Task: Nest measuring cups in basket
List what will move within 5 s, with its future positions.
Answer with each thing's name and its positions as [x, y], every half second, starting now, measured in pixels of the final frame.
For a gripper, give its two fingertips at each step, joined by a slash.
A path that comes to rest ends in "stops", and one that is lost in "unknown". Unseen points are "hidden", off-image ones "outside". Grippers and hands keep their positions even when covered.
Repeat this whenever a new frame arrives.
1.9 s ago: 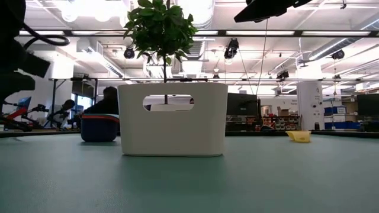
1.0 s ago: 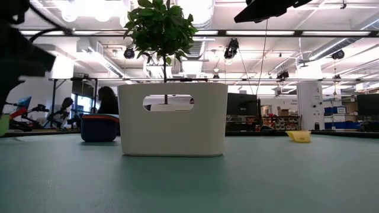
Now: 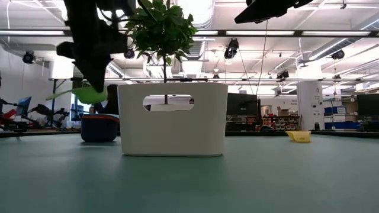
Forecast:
green measuring cup: [85, 95] [95, 100] [95, 117] [95, 121] [95, 121] [95, 121] [95, 121] [98, 121] [99, 121] stops
robot's left gripper: [100, 91]/[100, 91] [107, 94]/[108, 94] [108, 94]/[110, 94] [91, 94]/[91, 94] [58, 109]/[58, 109] [71, 108]/[71, 108] [62, 111]/[62, 111] [70, 125]/[70, 125] [76, 120]/[76, 120] [102, 114]/[102, 114] [101, 115]/[101, 115]

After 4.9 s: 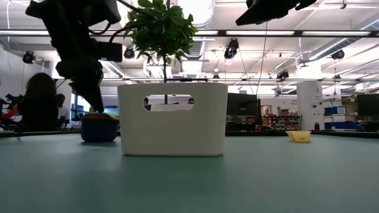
robot's left gripper: [103, 111]/[103, 111] [108, 121]/[108, 121] [112, 118]/[112, 118] [117, 106]/[117, 106] [126, 51]/[126, 51] [133, 21]/[133, 21] [128, 10]/[128, 10] [128, 13]/[128, 13] stops
robot's right gripper: [239, 23]/[239, 23] [239, 23]/[239, 23] [239, 23]/[239, 23] [240, 23]/[240, 23] [241, 26]/[241, 26] [256, 53]/[256, 53] [349, 84]/[349, 84] outside outside outside outside

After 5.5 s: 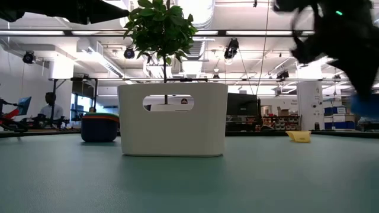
light blue measuring cup: [372, 106] [251, 54] [177, 38] [141, 50] [122, 66] [113, 76] [110, 81] [108, 92] [107, 97] [103, 114] [102, 118]
robot's left gripper: [128, 13]/[128, 13] [123, 4]/[123, 4] outside outside outside outside outside outside outside outside [106, 5]/[106, 5]
robot's right gripper: [361, 94]/[361, 94] [236, 39]/[236, 39] [181, 21]/[181, 21] [142, 40]/[142, 40] [131, 56]/[131, 56] [124, 71]/[124, 71] [122, 74]/[122, 74] [121, 87]/[121, 87] [120, 87]/[120, 86] [124, 86]/[124, 84] [157, 40]/[157, 40]

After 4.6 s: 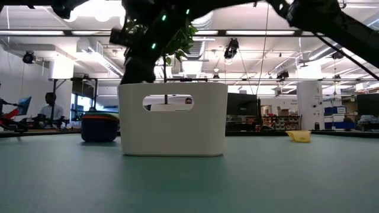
robot's left gripper: outside [109, 8]/[109, 8] [127, 37]/[127, 37] [127, 88]/[127, 88] [132, 102]/[132, 102] [131, 113]/[131, 113] [129, 114]/[129, 114] [131, 107]/[131, 107] [135, 112]/[135, 112] [132, 117]/[132, 117] [127, 118]/[127, 118]
robot's right gripper: [129, 80]/[130, 79] [161, 34]/[161, 34] [184, 7]/[184, 7] outside outside outside stops

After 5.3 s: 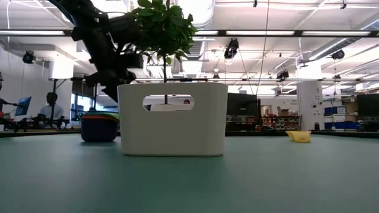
robot's left gripper: [129, 110]/[129, 110] [135, 111]/[135, 111] [135, 116]/[135, 116] [131, 112]/[131, 112] [135, 115]/[135, 115] [128, 117]/[128, 117] [131, 108]/[131, 108] [128, 116]/[128, 116] [126, 105]/[126, 105] [90, 82]/[90, 82] [84, 111]/[84, 111]
robot's right gripper: outside outside outside outside outside outside outside outside outside [231, 0]/[231, 0] [231, 0]/[231, 0]

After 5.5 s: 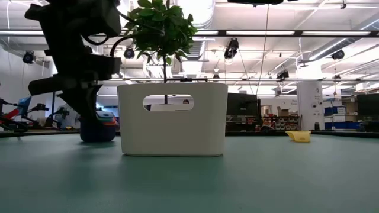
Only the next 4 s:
yellow measuring cup: [300, 136] [300, 136] [300, 136] [300, 136] [300, 136] [302, 136] [306, 136] [310, 137] [313, 137]
robot's left gripper: [93, 122]/[93, 122] [101, 107]/[101, 107] [130, 10]/[130, 10] [126, 6]/[126, 6] [126, 7]/[126, 7] [125, 9]/[125, 9] stops
robot's right gripper: [231, 1]/[231, 1] [231, 1]/[231, 1] [272, 81]/[272, 81] [293, 98]/[299, 99] [289, 118]/[307, 116] [294, 130]/[312, 126] [299, 130]/[314, 127] [297, 128]/[318, 123] [303, 131]/[323, 126]

